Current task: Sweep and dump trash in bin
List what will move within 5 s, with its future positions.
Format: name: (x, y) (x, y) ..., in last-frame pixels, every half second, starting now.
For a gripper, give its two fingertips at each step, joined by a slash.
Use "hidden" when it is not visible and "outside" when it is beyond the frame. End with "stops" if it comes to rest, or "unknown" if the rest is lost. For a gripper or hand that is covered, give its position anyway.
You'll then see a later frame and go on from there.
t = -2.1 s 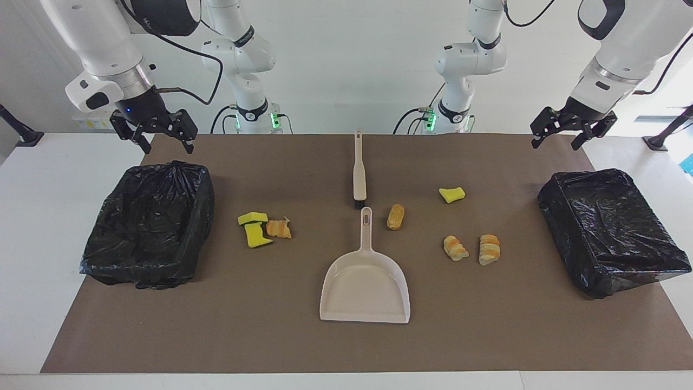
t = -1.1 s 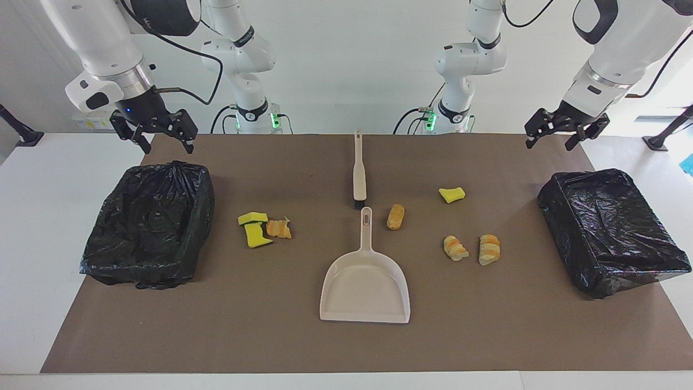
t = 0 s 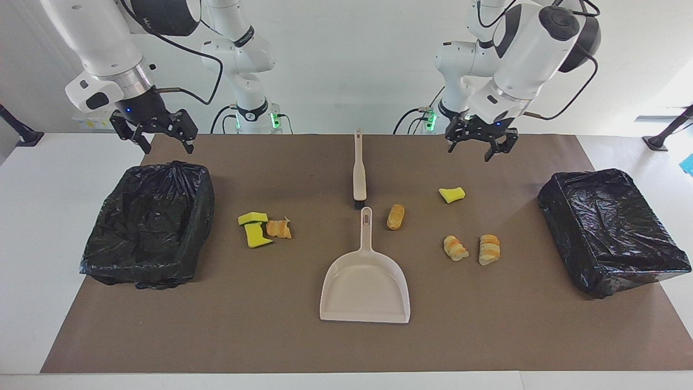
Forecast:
beige hand brush: (360, 173) (360, 173) (360, 173) (360, 173) (360, 173) (376, 175) (404, 177) (431, 180) (468, 190) (505, 212) (512, 233)
beige dustpan: (365, 283) (365, 283) (365, 283) (365, 283) (365, 283) (365, 283) (365, 283) (365, 283) (364, 283) (359, 275) (352, 241)
robot's left gripper: (450, 151)/(484, 159) (388, 148)/(418, 152) (358, 150)/(385, 155) (344, 146)/(370, 149) (347, 150)/(367, 152) (353, 154)/(362, 154) (370, 153)/(377, 153) (407, 144)/(414, 144) (461, 159)/(469, 159) (505, 179)/(514, 180) (521, 208)/(529, 210)
robot's right gripper: (150, 151)/(189, 151) (150, 151)/(189, 151) (153, 148)/(192, 148) (195, 161)/(236, 157) (273, 193)/(308, 189) (322, 213)/(355, 215) (349, 225)/(380, 227) (351, 229)/(382, 231) (360, 232)/(372, 233) (354, 229)/(365, 229) (317, 188)/(327, 184)

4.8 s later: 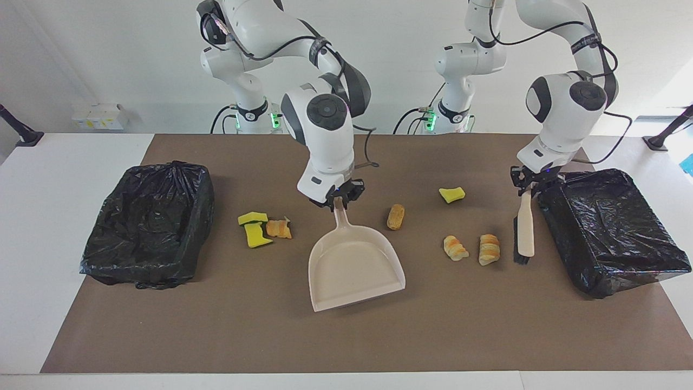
beige hand brush: (524, 227) (495, 242) (451, 237) (436, 230) (413, 216) (385, 197) (406, 190) (448, 183) (471, 182) (453, 191) (417, 195)
beige dustpan: (354, 263) (348, 210) (340, 192) (345, 190) (350, 194) (353, 195) (353, 195) (362, 195) (369, 196) stops
golden bread roll: (395, 217) (395, 217) (395, 217) (392, 215) (369, 204) (339, 189) (338, 189) (347, 188) (354, 190) stops
small croissant: (455, 248) (453, 247) (419, 231) (406, 226) (383, 214) (351, 200) (350, 200) (359, 200) (367, 201) stops
striped bread piece: (489, 249) (475, 247) (433, 237) (419, 231) (396, 217) (367, 200) (368, 197) (377, 195) (385, 196) (387, 196) (381, 189)
yellow sponge wedge: (452, 195) (452, 195) (452, 195) (452, 195) (452, 195) (452, 195) (452, 195) (452, 195) (452, 195) (436, 199) (404, 199)
robot's left gripper: (522, 195)/(531, 197) (503, 212)/(511, 215) (463, 209)/(470, 213) (447, 200)/(454, 204) (427, 190)/(434, 194) (390, 169)/(397, 173) (394, 158)/(401, 158) (425, 157)/(432, 153) (448, 156)/(454, 151) (434, 169)/(440, 166) (403, 175)/(410, 174)
robot's right gripper: (331, 208)/(342, 206) (311, 171)/(320, 165) (298, 164)/(305, 157) (300, 169)/(305, 162) (307, 178)/(311, 170) (308, 178)/(312, 170) (308, 178)/(312, 170) (315, 181)/(319, 174) (323, 183)/(326, 176) stops

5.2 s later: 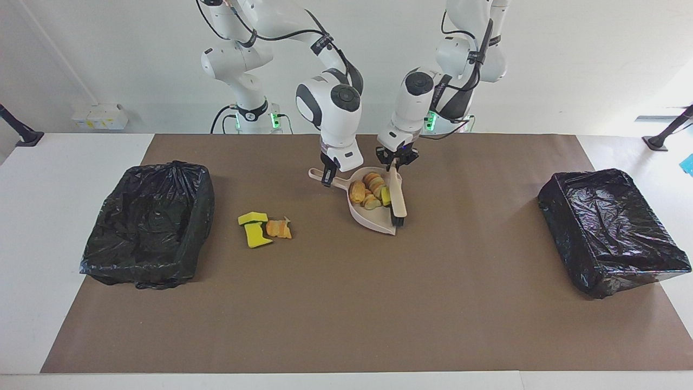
beige hand brush: (396, 194) (390, 192) (412, 200) (437, 204) (456, 204) (447, 201) (398, 179) (381, 166) (379, 164) stops
beige dustpan: (371, 197) (371, 197) (372, 198) (368, 206) (350, 215) (284, 207) (197, 183) (134, 174) (100, 172) (93, 173) (120, 181)
golden bread roll: (357, 193) (365, 207) (368, 211) (362, 220) (342, 231) (276, 224) (188, 202) (128, 195) (129, 208) (155, 221) (156, 220)
small croissant: (371, 200) (360, 197) (361, 201) (355, 209) (336, 218) (270, 209) (183, 187) (125, 179) (118, 190) (135, 207) (134, 212)
striped bread piece: (375, 183) (363, 184) (365, 185) (361, 192) (344, 200) (277, 189) (189, 168) (137, 160) (143, 173) (172, 195) (172, 203)
yellow sponge wedge: (386, 196) (375, 187) (382, 191) (381, 199) (364, 208) (298, 197) (210, 176) (152, 172) (139, 187) (149, 201) (149, 199)
robot's left gripper: (386, 170)/(393, 170) (380, 168)/(387, 168) (401, 175)/(408, 175) (422, 174)/(429, 173) (438, 173)/(446, 172) (432, 172)/(440, 170) (379, 152)/(386, 151) (369, 140)/(376, 139) (367, 145)/(380, 144) (375, 154)/(401, 149) (422, 173)/(450, 170)
robot's right gripper: (327, 186)/(330, 178) (327, 186)/(330, 179) (327, 186)/(330, 179) (330, 189)/(334, 182) (307, 199)/(313, 191) (231, 190)/(237, 180) (132, 164)/(139, 155) (69, 147)/(77, 138) (26, 138)/(35, 129) (21, 139)/(30, 130) (42, 134)/(54, 126)

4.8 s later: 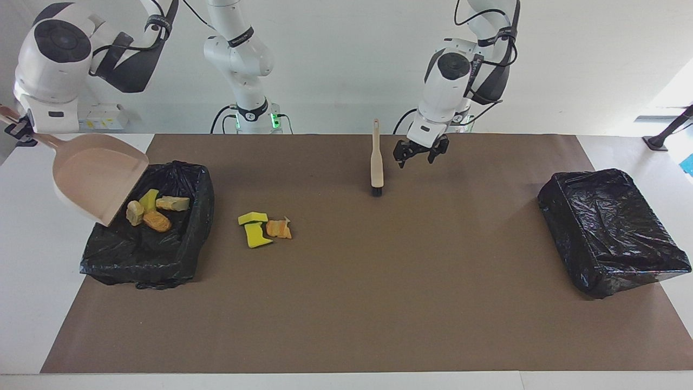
beige dustpan: (95, 174) (154, 191) (228, 201) (302, 232) (359, 252) (366, 257) (374, 259) stops
robot's left gripper: (401, 167)/(428, 162) (456, 179)/(487, 179) (515, 160)/(549, 162) stops
robot's right gripper: (25, 136)/(35, 127) (104, 136)/(117, 131) (213, 144)/(226, 143) (309, 180)/(321, 180) (355, 203)/(365, 203) (361, 210)/(371, 210) (365, 211)/(378, 211) (356, 198)/(385, 197) (354, 158)/(383, 157) (364, 137)/(391, 137) (364, 136)/(388, 137)

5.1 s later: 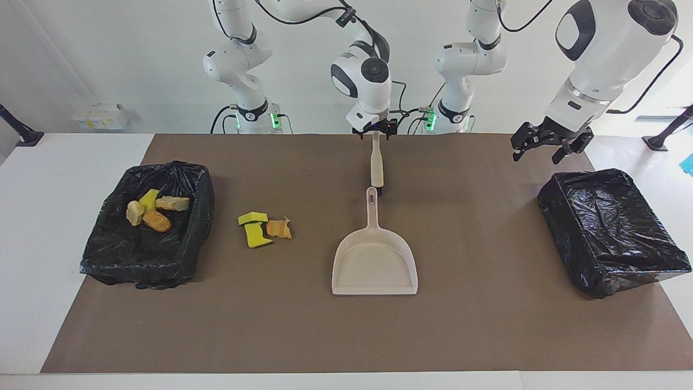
beige hand brush: (377, 163) (377, 163) (371, 162) (362, 160) (342, 153) (313, 154) (271, 174) (239, 194) (235, 198) (234, 203) (234, 208)
robot's left gripper: (518, 159)/(554, 161) (518, 159)/(554, 161) (518, 159)/(554, 161) (518, 159)/(554, 161) (490, 162)/(527, 167) (409, 202)/(442, 209) (365, 210)/(394, 218) (361, 211)/(382, 214) (366, 212)/(376, 214) (364, 211)/(379, 213) (370, 214)/(380, 216)
robot's right gripper: (363, 138)/(386, 139) (364, 139)/(384, 139) (371, 139)/(378, 140) (361, 132)/(368, 133) (341, 119)/(348, 120) (323, 116)/(330, 118) (272, 144)/(280, 147) (247, 156)/(255, 158) (241, 164)/(249, 166) (244, 171)/(251, 173) (243, 176)/(251, 178)

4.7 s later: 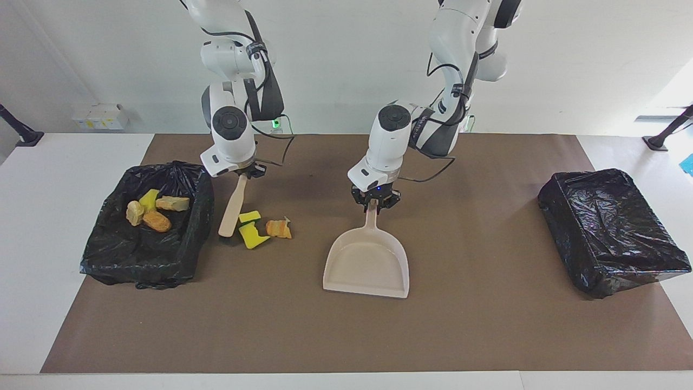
beige hand brush: (232, 207) (236, 209) (249, 218) (277, 218) (301, 218) (331, 216) (357, 209) (358, 202) (357, 192) (352, 186) (342, 178)
beige dustpan: (367, 259) (368, 267) (387, 257) (387, 238) (384, 224) (380, 226) (375, 229) (374, 229) (379, 230) (385, 232) (404, 230)
narrow yellow sponge piece: (248, 217) (251, 218) (261, 222) (290, 223) (313, 224) (343, 222) (374, 221) (377, 219) (372, 218) (376, 220) (396, 217)
large yellow sponge piece: (252, 236) (255, 236) (266, 239) (294, 241) (317, 243) (341, 245) (362, 242) (366, 239) (365, 239) (371, 242) (392, 240)
torn bread crust: (278, 229) (278, 229) (279, 229) (305, 232) (329, 234) (357, 242) (377, 245) (380, 245) (381, 245) (387, 247) (408, 246)
robot's left gripper: (365, 211)/(377, 213) (380, 218)/(390, 221) (412, 209)/(421, 214) (431, 204)/(437, 213) (430, 202)/(433, 211) (424, 206)/(427, 214) (418, 213)/(420, 222) (420, 215)/(423, 224) (425, 217)/(427, 226) (431, 219)/(434, 228) (448, 221)/(450, 230)
robot's right gripper: (241, 174)/(249, 176) (245, 176)/(253, 178) (258, 184)/(265, 186) (288, 185)/(295, 186) (311, 185)/(318, 186) (336, 187)/(343, 188) (368, 174)/(376, 175) (356, 173)/(364, 173) (357, 159)/(364, 159) (350, 154)/(357, 154) (330, 146)/(338, 147)

